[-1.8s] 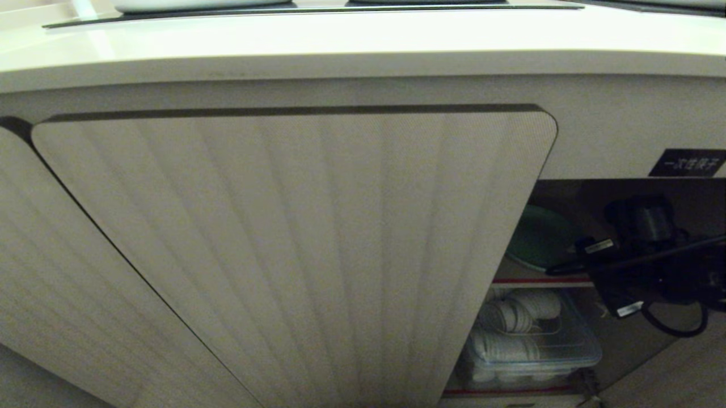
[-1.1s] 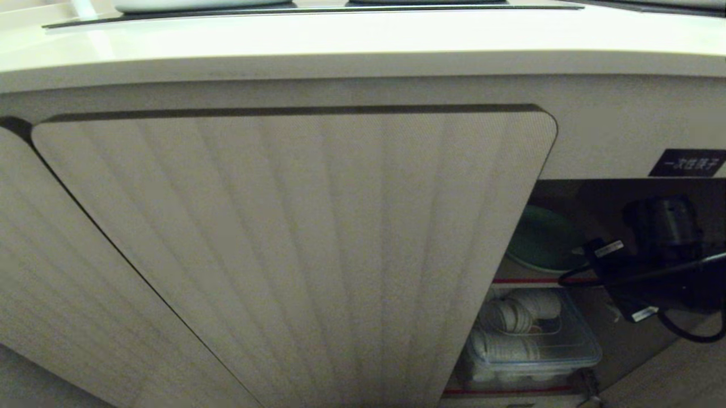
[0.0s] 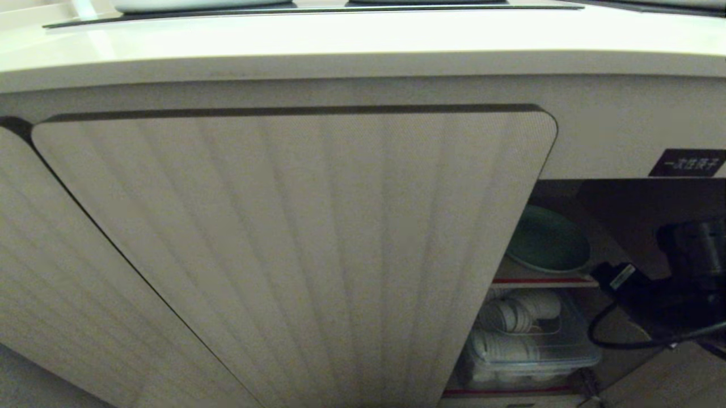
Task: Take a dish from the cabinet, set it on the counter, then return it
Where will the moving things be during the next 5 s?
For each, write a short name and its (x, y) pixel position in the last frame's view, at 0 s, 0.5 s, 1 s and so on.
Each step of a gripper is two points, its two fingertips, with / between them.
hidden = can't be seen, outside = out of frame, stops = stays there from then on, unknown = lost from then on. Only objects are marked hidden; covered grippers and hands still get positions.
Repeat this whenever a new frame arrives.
robot's right gripper: (581, 278)/(635, 323) (584, 282)/(645, 316) (599, 289)/(638, 306) (623, 303)/(625, 304) (636, 304)/(638, 305) (656, 296)/(659, 296) (665, 297)/(667, 297) (691, 360)/(694, 360) outside outside outside

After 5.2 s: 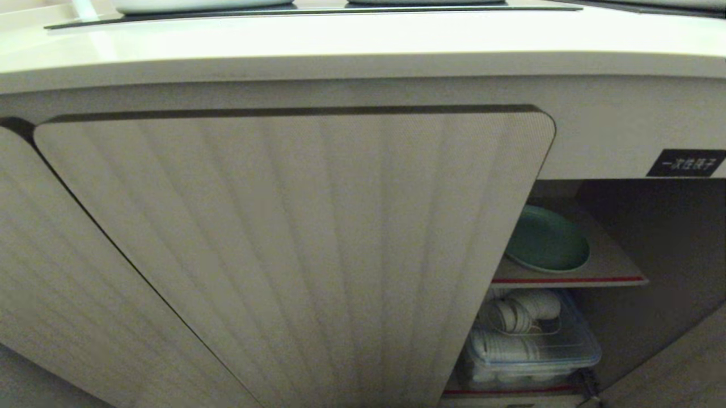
ribbed beige cabinet door: (687, 372) (687, 372) (687, 372) (687, 372) (685, 367) (673, 345) (660, 310) (656, 297) stops

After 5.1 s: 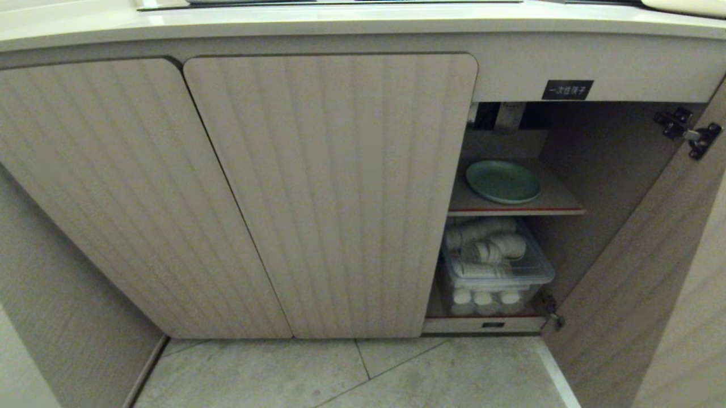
ribbed beige cabinet door: (656, 297) (655, 296) (647, 282) (642, 273) stops

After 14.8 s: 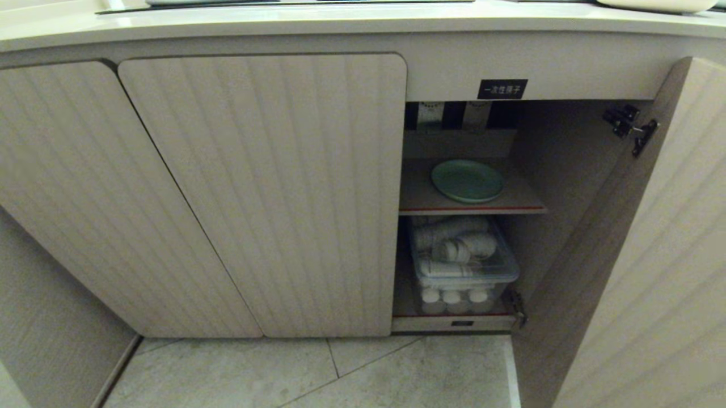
ribbed beige cabinet door: (643, 272) (643, 274) (643, 275) (636, 270) (601, 241) (565, 221) (530, 206) (523, 189) (523, 182) stops
robot's right gripper: outside outside outside (715, 204)/(718, 203) (646, 184)/(649, 183) (597, 175)/(600, 175) (556, 159)/(559, 159) (522, 136)/(525, 136) (502, 127)/(505, 126) (497, 126)/(499, 126) (502, 124)/(505, 124)

